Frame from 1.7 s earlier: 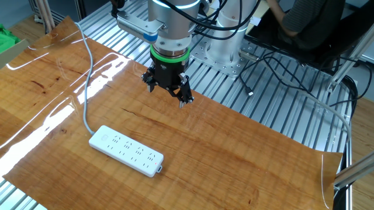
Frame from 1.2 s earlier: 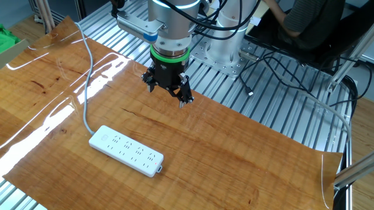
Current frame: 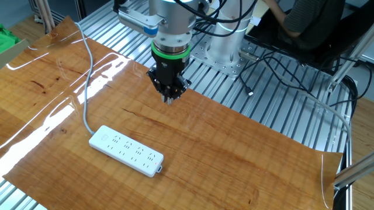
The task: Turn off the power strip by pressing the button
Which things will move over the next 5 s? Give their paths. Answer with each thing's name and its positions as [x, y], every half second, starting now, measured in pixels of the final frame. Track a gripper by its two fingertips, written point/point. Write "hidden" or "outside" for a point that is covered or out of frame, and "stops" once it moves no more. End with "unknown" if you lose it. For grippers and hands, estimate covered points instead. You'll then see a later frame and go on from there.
gripper: [170, 103]/[164, 100] [167, 101]/[167, 101] [159, 105]/[156, 104] [152, 111]/[142, 106] [141, 117]/[130, 112] [132, 119]/[121, 114] [121, 121]/[110, 116] [114, 124]/[103, 119] [112, 126]/[101, 122] stops

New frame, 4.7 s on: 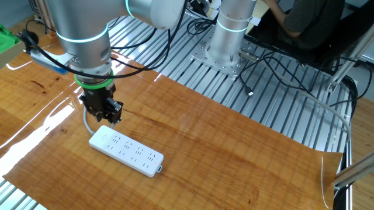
gripper: [112, 126]/[101, 121] [112, 127]/[101, 122] [112, 126]/[102, 120] [113, 130]/[98, 122] [109, 133]/[93, 125] [108, 134]/[92, 126] [105, 136]/[89, 128] stops

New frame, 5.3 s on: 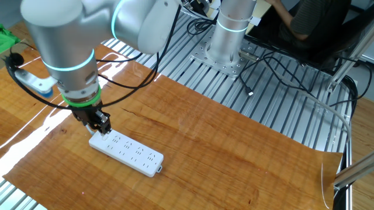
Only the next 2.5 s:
gripper: [101, 132]/[90, 126] [101, 133]/[90, 126] [101, 132]/[90, 126] [101, 132]/[90, 126] [103, 133]/[88, 124] [119, 122]/[111, 117]

